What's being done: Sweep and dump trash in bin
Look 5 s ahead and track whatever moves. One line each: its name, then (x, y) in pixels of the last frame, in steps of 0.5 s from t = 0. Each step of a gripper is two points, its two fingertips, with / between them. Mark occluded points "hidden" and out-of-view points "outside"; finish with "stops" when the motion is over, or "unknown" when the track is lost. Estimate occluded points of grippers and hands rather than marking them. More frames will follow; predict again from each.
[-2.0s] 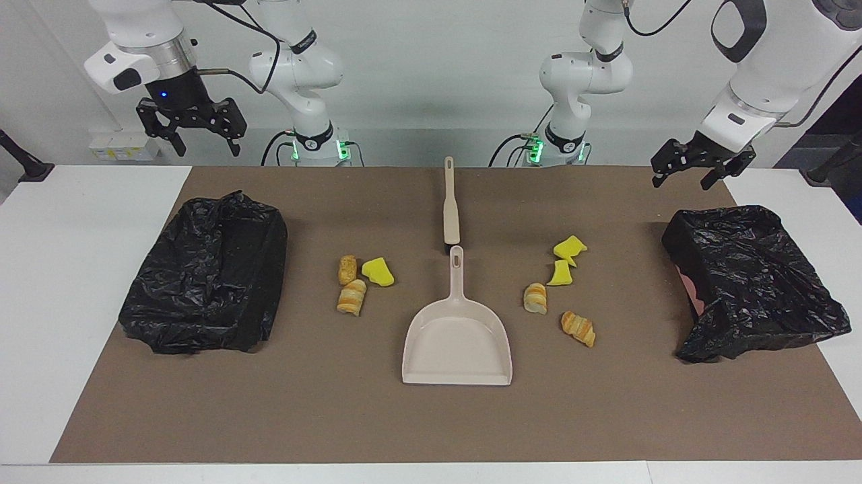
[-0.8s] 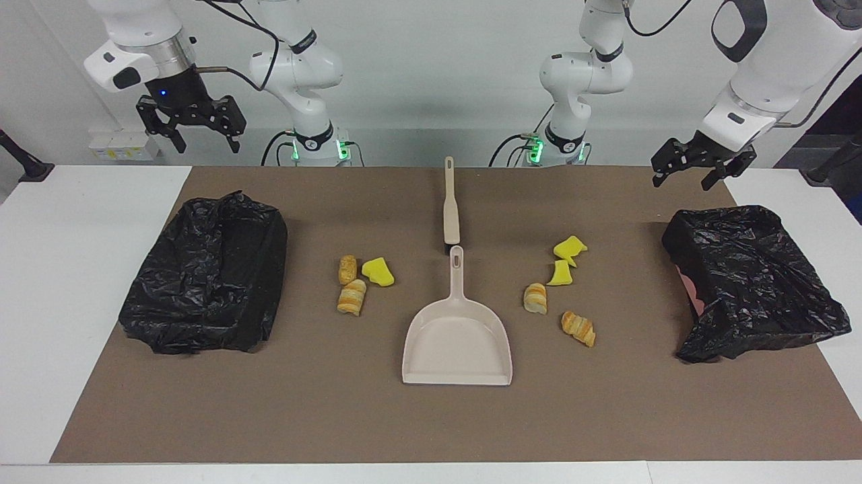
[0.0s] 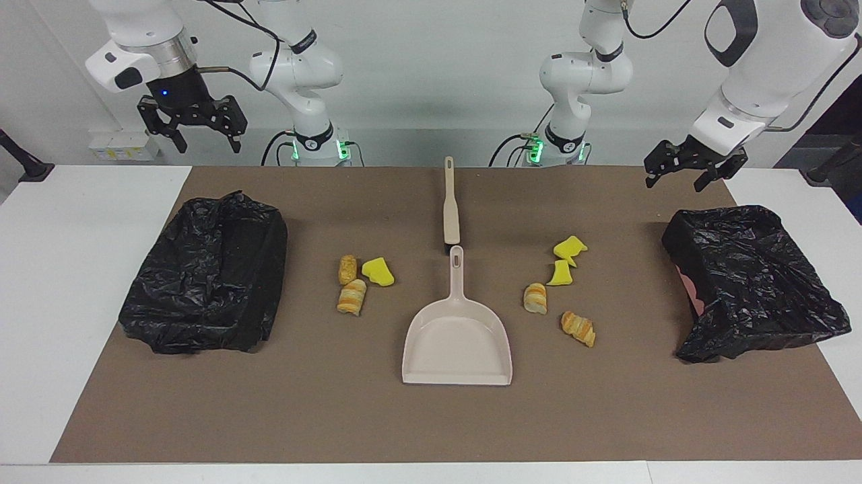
beige hand brush: (451, 210) (451, 210) (451, 210) (451, 210) (451, 210) (451, 210) (451, 210) (474, 207) (521, 206) (567, 211) (573, 221)
robot's left gripper: (644, 185)/(688, 188) (578, 185)/(620, 190) (510, 179)/(550, 182) (459, 186)/(495, 189) (442, 189)/(474, 192) (436, 187)/(465, 189) (445, 187)/(453, 188) (462, 180)/(470, 180) (500, 184)/(507, 180) (544, 191)/(550, 185) (553, 201)/(560, 197)
robot's right gripper: (185, 150)/(235, 150) (186, 150)/(236, 150) (191, 151)/(241, 150) (192, 149)/(242, 148) (193, 149)/(242, 148) (193, 148)/(242, 147) (193, 148)/(242, 147) (195, 148)/(244, 148) (259, 186)/(307, 185) (370, 260)/(411, 263) (429, 273)/(468, 277)

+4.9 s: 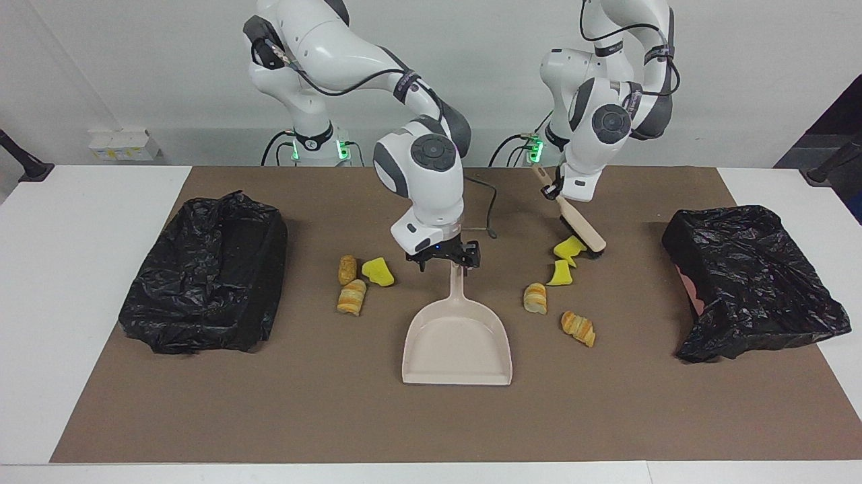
beige dustpan: (457, 336) (457, 336) (456, 337) (453, 337) (446, 295) (457, 271) (465, 263) (468, 259) (467, 259) (465, 258) (459, 253)
beige hand brush: (575, 219) (565, 231) (552, 235) (569, 245) (612, 281) (595, 302) (579, 291) (551, 278) (514, 261) (508, 243) (533, 223)
yellow-green sponge piece: (570, 249) (547, 254) (526, 255) (525, 255) (525, 255) (525, 255) (524, 253) (525, 246) (526, 241) (520, 241) (515, 242)
yellow-green sponge piece: (560, 274) (545, 275) (530, 276) (527, 276) (527, 276) (527, 275) (526, 272) (521, 260) (501, 242) (477, 234) (470, 231)
small striped croissant: (535, 298) (535, 298) (535, 298) (535, 298) (535, 298) (534, 298) (529, 293) (515, 277) (491, 259) (468, 249) (462, 244)
small striped croissant: (578, 328) (578, 328) (578, 328) (578, 328) (577, 328) (572, 324) (555, 314) (528, 300) (492, 284) (467, 274) (465, 269)
robot's left gripper: (552, 198)/(559, 194) (552, 212)/(561, 210) (540, 209)/(548, 209) (557, 216)/(566, 215) (603, 253)/(613, 253) (592, 269)/(602, 271) (577, 258)/(586, 260) (556, 249)/(566, 251) (507, 231)/(516, 233) (498, 213)/(508, 213) (514, 197)/(522, 193)
robot's right gripper: (424, 269)/(463, 274) (434, 281)/(472, 283) (448, 274)/(468, 275) (437, 279)/(450, 278) (391, 245)/(400, 238) (403, 243)/(408, 234) (416, 235)/(421, 226) (415, 235)/(420, 226) (413, 235)/(418, 227) (413, 236)/(417, 227) (404, 242)/(406, 232)

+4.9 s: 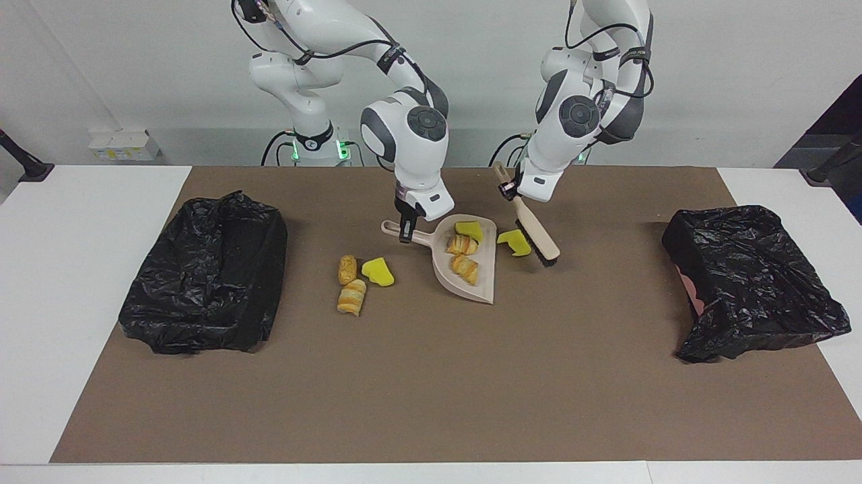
beige dustpan: (459, 253) (459, 251) (458, 251) (452, 257) (446, 264) (441, 264) (440, 263) (440, 262) (426, 259) (344, 244) (221, 230)
beige hand brush: (532, 223) (536, 225) (502, 226) (508, 232) (523, 239) (508, 237) (480, 227) (475, 213) (510, 211) (572, 223) (600, 230)
yellow-green sponge piece: (515, 242) (515, 242) (486, 242) (490, 249) (502, 258) (494, 259) (474, 255) (466, 253) (456, 250) (380, 235) (262, 224)
yellow-green sponge piece: (470, 231) (470, 230) (462, 230) (458, 236) (456, 243) (453, 245) (452, 243) (452, 242) (441, 238) (364, 221) (243, 209)
small striped croissant: (462, 245) (462, 243) (456, 247) (449, 251) (441, 256) (436, 257) (436, 256) (435, 255) (421, 252) (342, 237) (221, 223)
small striped croissant: (465, 269) (465, 268) (467, 269) (459, 274) (449, 281) (444, 281) (444, 280) (444, 280) (430, 277) (347, 262) (222, 249)
robot's left gripper: (509, 198)/(517, 195) (514, 204)/(521, 201) (484, 200)/(492, 200) (493, 207)/(501, 207) (512, 215)/(521, 214) (495, 211)/(503, 211) (462, 200)/(471, 200) (455, 181)/(464, 181) (489, 179)/(498, 178) (550, 198)/(558, 194) (578, 203)/(587, 201)
robot's right gripper: (405, 242)/(407, 232) (404, 241)/(406, 231) (404, 239)/(407, 230) (404, 239)/(406, 230) (392, 243)/(396, 233) (384, 243)/(388, 233) (385, 242)/(389, 232) (384, 241)/(389, 232) (375, 240)/(380, 231) (285, 216)/(292, 205) (142, 200)/(153, 190)

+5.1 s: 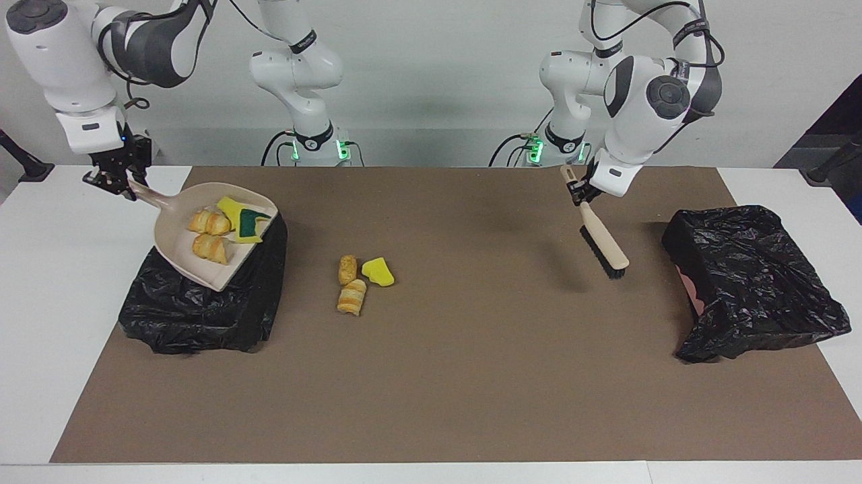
beige dustpan: (209, 230) (175, 233) (171, 234) (201, 217) (282, 218) (373, 251) (456, 304) (479, 338) (486, 343) stops
beige hand brush: (599, 230) (545, 223) (491, 214) (482, 211) (481, 211) (481, 211) (481, 211) hidden hidden hidden (481, 211)
yellow-green sponge piece: (250, 225) (236, 247) stops
yellow-green sponge piece: (232, 210) (216, 220) (229, 227) (240, 223) hidden (245, 216) stops
small striped croissant: (209, 223) (194, 232) (220, 243) (229, 237) hidden (253, 237) stops
small striped croissant: (210, 249) (192, 257) (220, 267) (235, 263) (243, 261) stops
robot's left gripper: (577, 203)/(585, 200) (531, 195)/(540, 194) (480, 187)/(489, 187) (470, 187)/(482, 187) (489, 202)/(521, 201) (544, 222)/(580, 222) (607, 216)/(646, 217) (643, 200)/(686, 201) (644, 189)/(688, 191) (645, 186)/(689, 188) (633, 190)/(679, 193)
robot's right gripper: (131, 199)/(141, 189) (96, 202)/(103, 191) (97, 208)/(101, 196) (124, 164)/(130, 152) (221, 157)/(233, 151) (344, 181)/(358, 180) (450, 238)/(463, 238) (470, 275)/(483, 275) (471, 274)/(498, 273) (471, 206)/(507, 201) (457, 185)/(488, 180)

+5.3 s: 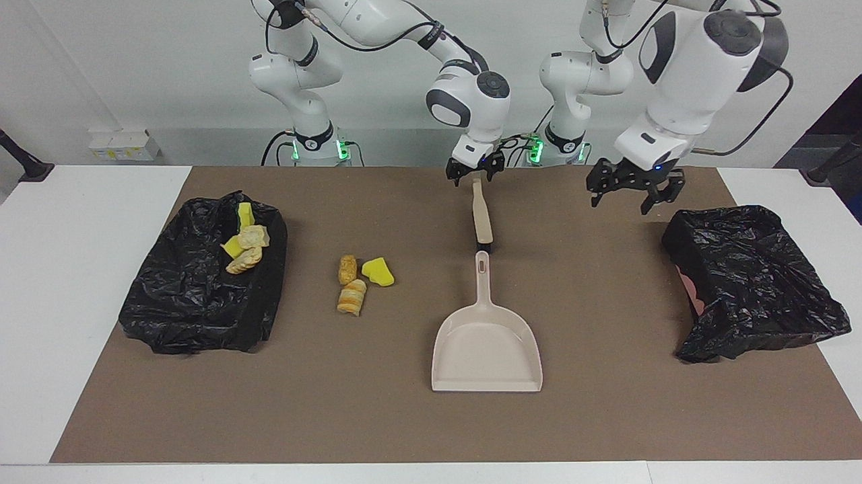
beige dustpan: (486, 343) (486, 343) (486, 343) (486, 343) (488, 343) (489, 337) (489, 325) (494, 289) (487, 273) (476, 261) (468, 257)
beige hand brush: (481, 211) (481, 211) (461, 210) (407, 216) (337, 248) (340, 266) (375, 261) (346, 232) (351, 230) (385, 241) (423, 241)
small striped croissant: (352, 297) (352, 297) (352, 297) (352, 297) (352, 297) (371, 291) (399, 282) (401, 282) (401, 282) (415, 283) (445, 287)
golden oval bread nugget: (347, 269) (347, 269) (347, 269) (347, 269) (347, 269) (366, 263) (391, 254) (391, 253) (391, 253) (406, 254) (444, 257)
yellow-green sponge piece: (379, 272) (379, 272) (379, 272) (379, 272) (379, 272) (393, 267) (412, 261) (415, 259) (415, 259) (431, 257) (468, 255)
robot's left gripper: (595, 205)/(640, 211) (515, 245)/(557, 252) (476, 273)/(515, 278) (462, 280)/(498, 283) (479, 283)/(492, 284) (524, 270)/(537, 276) (539, 280)/(548, 290) (552, 264)/(556, 275) (543, 256)/(546, 267) (527, 242)/(530, 252) (519, 236)/(522, 245)
robot's right gripper: (457, 185)/(487, 180) (464, 185)/(478, 183) (457, 187)/(465, 186) (398, 180)/(407, 180) (325, 211)/(336, 211) (315, 241)/(326, 240) (370, 229)/(380, 228) (344, 192)/(355, 193) (351, 197)/(361, 197) (375, 214)/(384, 214) (427, 211)/(436, 209)

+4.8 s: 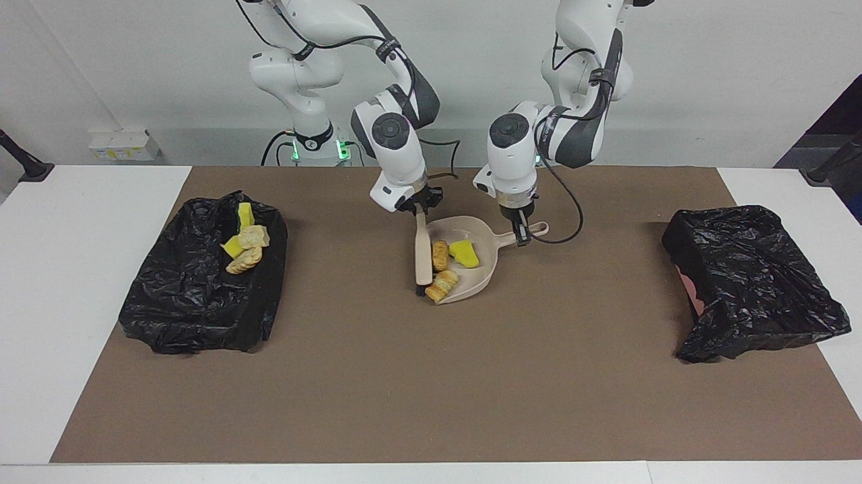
beige dustpan: (467, 255) (471, 261) (494, 271) (530, 277) (603, 269) (686, 249) (753, 237) (799, 241) (809, 244) (820, 231) (795, 243)
beige hand brush: (423, 246) (424, 230) (431, 210) (443, 200) (457, 214) stops
small striped croissant: (442, 285) (452, 292) (481, 304) (523, 313) (597, 307) (681, 285) (751, 275) (782, 289) (762, 317) (752, 315) (752, 315)
golden oval bread nugget: (439, 255) (453, 261) (480, 270) (519, 276) (590, 268) (670, 248) (738, 237) (772, 247) (747, 267) (717, 270) (717, 270)
yellow-green sponge piece: (463, 253) (477, 260) (505, 269) (544, 275) (615, 269) (696, 250) (766, 235) (806, 238) (788, 250) (755, 260) (754, 261)
robot's left gripper: (519, 235)/(522, 245) (520, 243)/(523, 252) (541, 256)/(545, 266) (592, 259)/(597, 270) (668, 255)/(674, 267) (748, 238)/(755, 250) (822, 212)/(831, 223) outside outside outside (858, 191)/outside
robot's right gripper: (414, 214)/(423, 213) (422, 200)/(432, 198) (412, 168)/(422, 168) (439, 168)/(448, 167) (451, 185)/(459, 184) (444, 191)/(460, 189) (394, 210)/(431, 211) (300, 216)/(343, 217) (204, 189)/(250, 188) (195, 160)/(244, 158) (198, 160)/(246, 157)

